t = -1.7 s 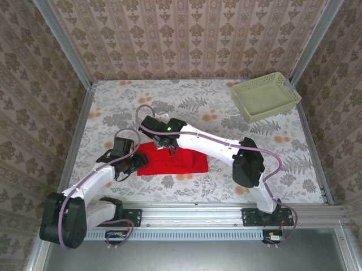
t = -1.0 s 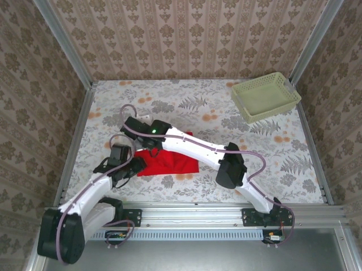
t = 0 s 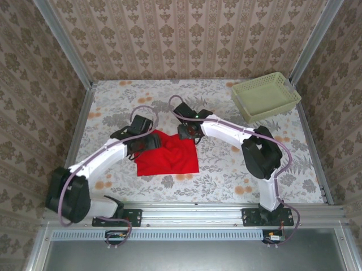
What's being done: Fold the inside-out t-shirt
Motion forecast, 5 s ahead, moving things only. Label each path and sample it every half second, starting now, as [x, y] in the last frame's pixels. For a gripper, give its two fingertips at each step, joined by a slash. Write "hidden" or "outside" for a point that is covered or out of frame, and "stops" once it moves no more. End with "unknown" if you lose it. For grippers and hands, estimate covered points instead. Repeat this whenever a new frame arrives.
red t-shirt: [168, 154] [170, 154] [172, 156] [175, 160] [176, 160] [177, 160] [177, 160] [177, 161] [179, 164] [181, 166] [183, 167]
robot's left gripper: [141, 145]/[156, 142] [139, 161]/[141, 161] [134, 162]/[135, 162] [133, 157]/[141, 153] [146, 167]/[154, 164] [149, 171]/[157, 169] [140, 166]/[150, 161] [136, 167]/[145, 161] [137, 164]/[144, 160] [147, 158]/[159, 153] [155, 159]/[163, 154]
robot's right gripper: [184, 134]/[194, 133] [188, 140]/[195, 140] [205, 159]/[210, 160] [189, 135]/[200, 136] [176, 135]/[182, 134] [173, 124]/[173, 124] [175, 132]/[187, 129] [199, 158]/[211, 156] [206, 175]/[215, 174] [186, 143]/[203, 143] [184, 148]/[198, 146]

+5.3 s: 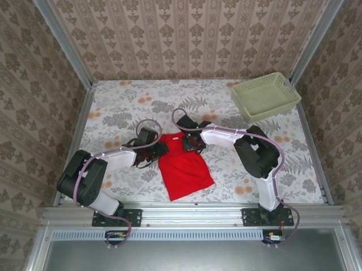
red t-shirt: [183, 167] [181, 170] [176, 132] [178, 139] [179, 146] [180, 151] [181, 152] [165, 144] [148, 131] [133, 117] [120, 106]
robot's left gripper: [160, 154]/[166, 150] [163, 152]/[164, 151] [157, 119]/[158, 119] [159, 112]/[159, 112] [163, 150]/[164, 150] [154, 150]/[160, 148] [158, 148]/[172, 147] [153, 149]/[167, 149] [131, 127]/[150, 125] [123, 145]/[140, 141] [99, 120]/[114, 114]
robot's right gripper: [187, 148]/[193, 147] [191, 151]/[192, 151] [192, 117]/[193, 117] [187, 105]/[188, 105] [193, 143]/[194, 143] [194, 142]/[200, 143] [201, 139]/[215, 139] [220, 145]/[236, 149] [225, 142]/[241, 147] [225, 143]/[241, 148] [228, 144]/[245, 149]

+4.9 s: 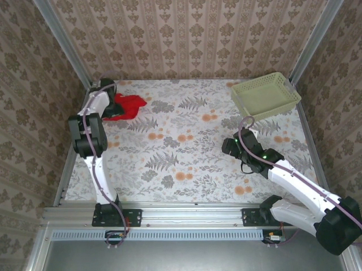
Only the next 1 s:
robot's left gripper: [102, 121]/[118, 116] [99, 127]/[118, 120] [102, 137]/[122, 134]
robot's right gripper: [227, 144]/[244, 149] [241, 137]/[262, 143] [248, 137]/[269, 138]

